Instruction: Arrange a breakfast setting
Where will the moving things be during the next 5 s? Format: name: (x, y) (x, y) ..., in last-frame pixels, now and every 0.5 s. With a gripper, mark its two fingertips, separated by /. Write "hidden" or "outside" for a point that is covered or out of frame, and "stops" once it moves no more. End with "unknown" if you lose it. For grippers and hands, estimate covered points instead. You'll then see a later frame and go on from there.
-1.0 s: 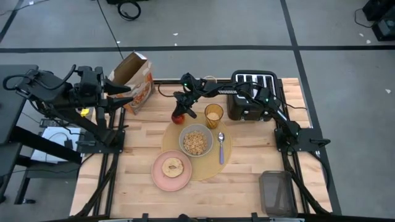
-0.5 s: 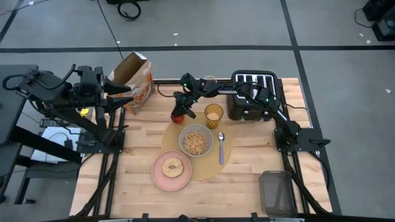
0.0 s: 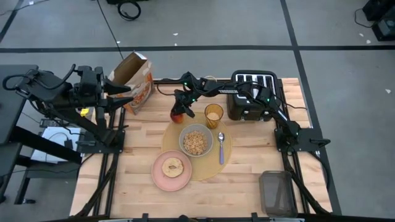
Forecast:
robot's left gripper: (133, 89)/(134, 98) (133, 89)/(134, 98) (133, 89)/(134, 98) (133, 89)/(134, 98) (133, 89)/(134, 98) (133, 89)/(134, 98) (135, 91)/(136, 100) (143, 95)/(144, 105) (175, 109)/(177, 115) (189, 117)/(189, 118) (177, 113)/(177, 114)
robot's right gripper: (173, 115)/(171, 112) (172, 114)/(172, 113) (172, 117)/(172, 117) (175, 121)/(174, 121) (175, 121)/(173, 118) (174, 119)/(172, 115) (176, 106)/(175, 104) (200, 118)/(200, 118) (233, 122)/(233, 120) (251, 124)/(250, 123) (251, 115)/(251, 114)

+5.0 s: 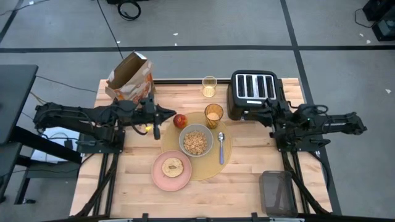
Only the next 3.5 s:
robot's left gripper: (177, 113)/(177, 114) (174, 117)/(174, 118) (172, 118)/(172, 119) (165, 120)/(165, 121) (154, 120)/(154, 121) (154, 138)/(154, 139) (154, 132)/(154, 133) (155, 133)/(155, 134)
robot's right gripper: (251, 115)/(251, 114) (254, 121)/(254, 120) (249, 125)/(249, 124) (244, 130)/(244, 129) stops

